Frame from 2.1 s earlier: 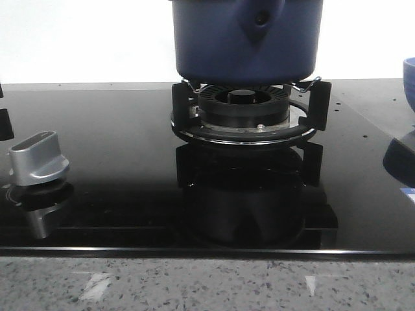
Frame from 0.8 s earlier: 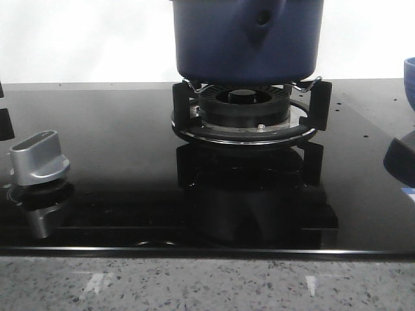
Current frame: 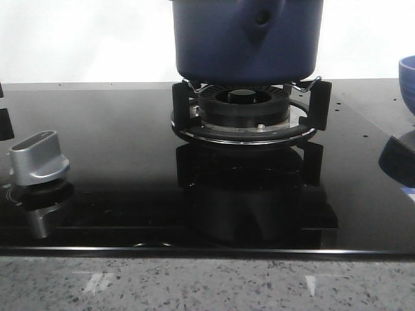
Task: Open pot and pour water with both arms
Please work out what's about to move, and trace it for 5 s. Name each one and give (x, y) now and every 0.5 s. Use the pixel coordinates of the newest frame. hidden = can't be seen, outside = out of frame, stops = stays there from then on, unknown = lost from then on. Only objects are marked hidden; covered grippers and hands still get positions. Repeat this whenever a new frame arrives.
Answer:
blue bowl: (408, 83) (397, 12) hidden hidden hidden hidden hidden hidden hidden hidden (405, 25)

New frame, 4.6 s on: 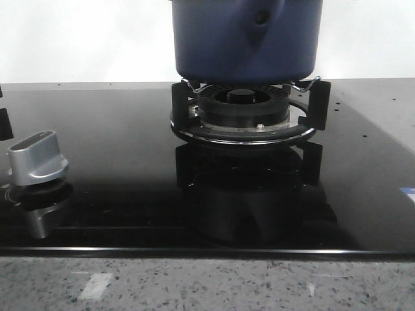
blue bowl: hidden (405, 35) (406, 73) (406, 78) (405, 83) stops

